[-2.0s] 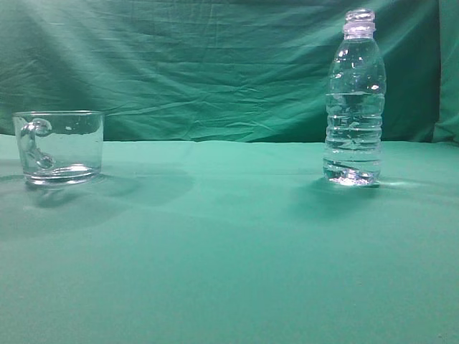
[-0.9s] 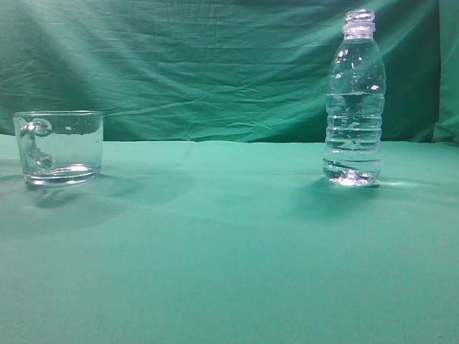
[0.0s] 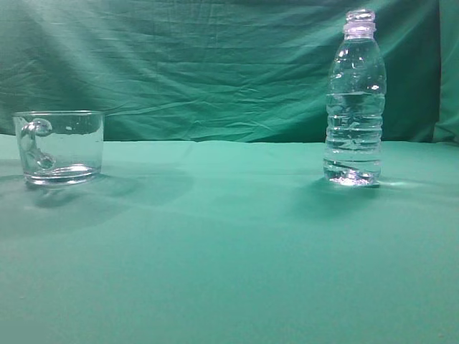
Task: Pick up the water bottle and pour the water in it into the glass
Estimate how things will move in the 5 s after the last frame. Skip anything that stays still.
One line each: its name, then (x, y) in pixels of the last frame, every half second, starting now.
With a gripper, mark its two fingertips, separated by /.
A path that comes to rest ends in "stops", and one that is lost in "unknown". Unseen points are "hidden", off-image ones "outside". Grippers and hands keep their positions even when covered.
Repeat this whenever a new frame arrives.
clear plastic water bottle: (355, 100) (355, 100) (355, 100) (355, 100) (355, 100) (358, 100) (362, 100) (357, 100) (349, 100) (313, 62) (248, 48)
robot's right gripper: outside outside (429, 17)/(458, 18) (378, 53)/(442, 57) (353, 76)/(414, 79) (334, 104)/(391, 108) (318, 130)/(369, 136) (311, 138)/(356, 143) (322, 140)/(346, 140) (289, 107)/(311, 105) (260, 70)/(278, 63)

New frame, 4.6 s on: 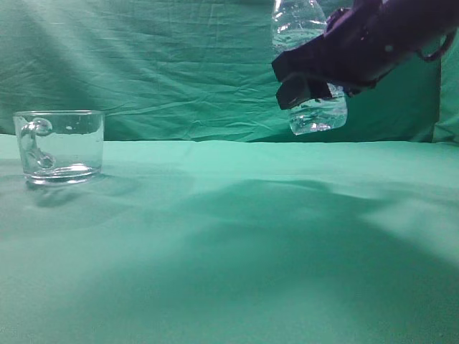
clear plastic water bottle: (306, 54) (234, 47) (176, 41) (168, 44) (159, 46) (152, 48) (153, 48) (154, 48) (157, 46) (183, 43) (264, 15)
robot's right gripper: (285, 97)/(307, 94) (238, 63)/(255, 55) (183, 91)/(195, 78) (171, 82)/(176, 65) (175, 77)/(175, 58) (181, 71)/(178, 51) (181, 69)/(178, 49) (184, 70)/(180, 50) (181, 70)/(184, 51) (187, 85)/(205, 77) outside

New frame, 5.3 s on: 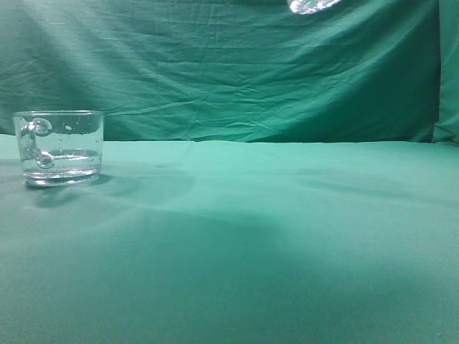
clear plastic water bottle: (310, 0) (392, 0) (372, 47) (365, 83) (361, 100) stops
robot's right gripper: outside (369, 8)/(392, 15) (339, 94)/(357, 94) (332, 140)/(349, 141) (319, 119)/(356, 124) outside outside outside stops

